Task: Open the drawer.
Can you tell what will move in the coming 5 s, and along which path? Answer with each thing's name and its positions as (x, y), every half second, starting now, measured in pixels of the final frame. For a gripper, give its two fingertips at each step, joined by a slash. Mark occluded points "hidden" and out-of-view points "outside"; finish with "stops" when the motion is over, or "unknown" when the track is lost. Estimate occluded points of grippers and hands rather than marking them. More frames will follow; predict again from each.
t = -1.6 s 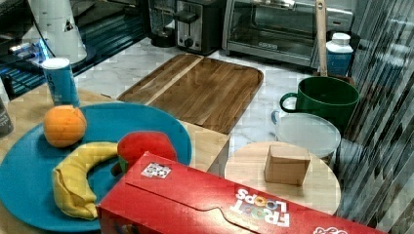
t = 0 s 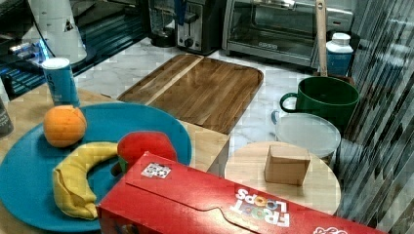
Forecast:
robot gripper: (148, 28)/(181, 21) (154, 43)/(185, 36) (159, 59)/(188, 50) (165, 80)/(191, 69) (166, 98)/(191, 88) (160, 108)/(187, 100) (154, 119)/(183, 112) (149, 117)/(177, 111) (148, 116)/(177, 111) (162, 109)/(188, 104) (175, 101)/(200, 97)

